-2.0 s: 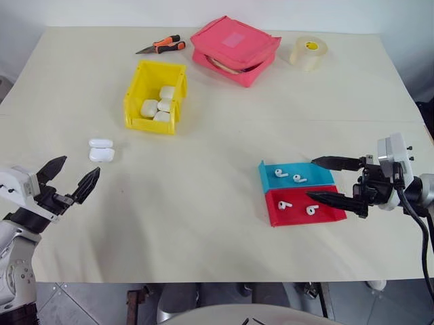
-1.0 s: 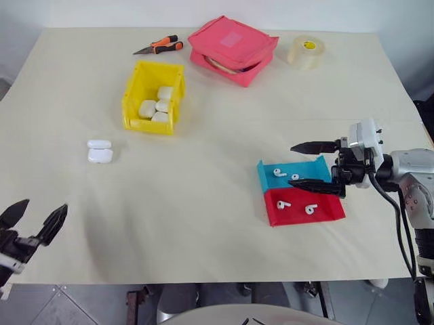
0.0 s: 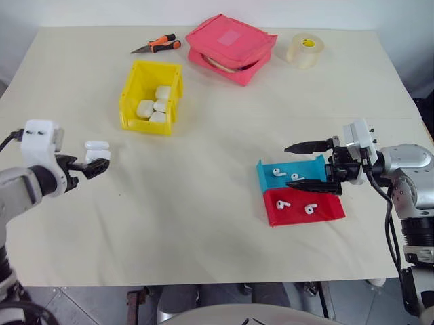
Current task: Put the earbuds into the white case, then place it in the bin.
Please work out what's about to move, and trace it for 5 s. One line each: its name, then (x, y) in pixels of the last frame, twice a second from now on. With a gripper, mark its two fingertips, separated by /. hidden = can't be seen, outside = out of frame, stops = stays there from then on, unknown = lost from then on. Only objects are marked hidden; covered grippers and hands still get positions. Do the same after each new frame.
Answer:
white earbud charging case: (101, 151) (101, 151) (96, 152) (154, 85) (260, 132) (253, 170) (254, 177) (255, 184) (255, 188) (251, 180) (250, 180)
left gripper: (79, 158)/(109, 162) (85, 154)/(114, 158) (86, 154)/(108, 156) (148, 81)/(170, 100) (258, 120)/(270, 148) (252, 158)/(262, 186) (253, 165)/(264, 193) (254, 171)/(265, 200) (254, 175)/(266, 204) (250, 169)/(262, 196) (249, 169)/(262, 196)
right gripper: (284, 150)/(285, 183) (284, 152)/(285, 184) (286, 150)/(285, 182) (307, 149)/(301, 182) (323, 167)/(310, 203) (318, 192)/(305, 219) (319, 195)/(311, 220) (320, 198)/(318, 221) (320, 198)/(323, 220) (310, 202)/(315, 219) (308, 202)/(313, 216)

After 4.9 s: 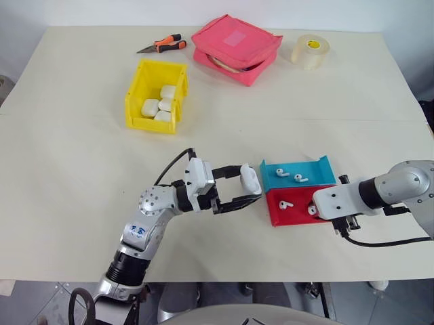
white earbud charging case: (250, 180) (251, 181) (250, 180) (251, 184) (250, 191) (246, 194) (245, 193) (248, 196) (250, 193) (246, 183) (243, 173)
white earbud: (312, 209) (312, 208) (311, 206) (299, 191) (278, 172) (249, 177) (248, 179) (252, 183) (255, 184) (250, 175) (246, 165)
left gripper: (249, 169)/(262, 196) (250, 169)/(262, 197) (249, 169)/(262, 196) (252, 170)/(262, 201) (254, 176)/(260, 210) (249, 179)/(256, 215) (248, 178)/(255, 213) (251, 181)/(258, 217) (253, 178)/(259, 212) (250, 168)/(255, 201) (247, 159)/(252, 191)
right gripper: (309, 203)/(313, 217) (305, 199)/(310, 214) (307, 202)/(309, 211) (296, 186)/(295, 197) (275, 165)/(271, 177) (246, 171)/(243, 183) (246, 172)/(243, 184) (250, 177)/(247, 189) (254, 178)/(251, 190) (252, 169)/(247, 190) (293, 168)/(284, 192)

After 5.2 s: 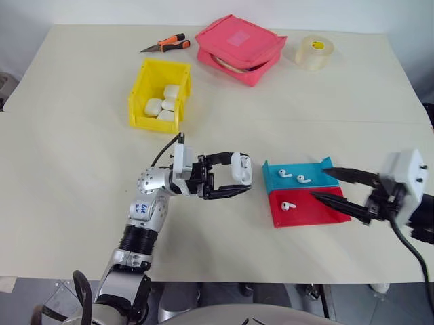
white earbud charging case: (241, 169) (241, 169) (237, 163) (233, 164) (233, 164) (233, 165) (233, 167) (238, 175) (247, 180) (248, 174) (250, 178)
white earbud: (245, 161) (245, 160) (239, 155) (236, 156) (235, 157) (235, 158) (236, 160) (241, 167) (251, 173) (252, 166) (255, 170)
white earbud: (281, 173) (281, 173) (281, 173) (281, 173) (281, 173) (281, 173) (281, 169) (283, 151) (271, 165) (254, 172) (254, 179)
left gripper: (245, 155)/(252, 187) (245, 154)/(252, 186) (241, 150)/(248, 179) (237, 151)/(245, 180) (236, 151)/(245, 181) (236, 152)/(245, 181) (236, 154)/(246, 184) (242, 161)/(250, 192) (251, 166)/(257, 200) (252, 160)/(259, 194) (254, 165)/(261, 198)
right gripper: (322, 170)/(310, 193) (373, 199)/(351, 220) (374, 174)/(349, 202) (321, 161)/(310, 181) (292, 162)/(287, 178) (279, 164)/(275, 179) (278, 163)/(274, 175) (280, 147)/(277, 155) (269, 159)/(265, 169) (254, 165)/(248, 175) (253, 172)/(247, 183)

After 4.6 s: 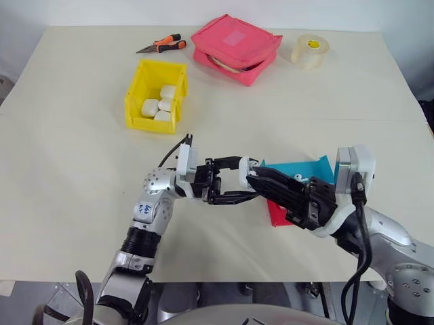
white earbud: (254, 166) (256, 171) (257, 175) (253, 169) (251, 168) (251, 169) (252, 169) (253, 169) (253, 167) stops
white earbud: (252, 174) (254, 180) (259, 188) (257, 183) (253, 181) stops
right gripper: (252, 167)/(246, 177) (253, 174)/(248, 184) (259, 182)/(254, 192) (258, 177)/(253, 188) (253, 175)/(248, 187) (252, 175)/(248, 187) (252, 175)/(248, 187) (252, 175)/(248, 187) (252, 174)/(248, 188) (261, 169)/(255, 183) (274, 159)/(268, 170)

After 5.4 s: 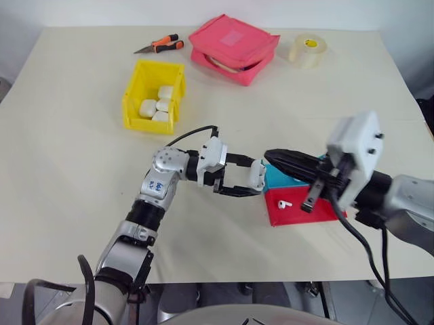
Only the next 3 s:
white earbud charging case: (257, 175) (259, 173) (238, 105) (161, 78) (162, 95) (173, 100) (184, 121)
yellow plastic bin: (155, 97) (155, 97) (155, 97) (155, 97) (167, 89) (180, 97) (182, 122)
left gripper: (260, 162)/(262, 193) (261, 160)/(261, 190) (235, 92)/(249, 119) (149, 73)/(174, 79) (154, 79)/(181, 88) (154, 51)/(182, 74) (142, 46)/(172, 68)
right gripper: (267, 152)/(264, 156) (244, 167)/(243, 171) (300, 159)/(299, 162) (332, 146)/(315, 177) (338, 132)/(321, 164) (346, 124)/(328, 154) (343, 123)/(327, 153)

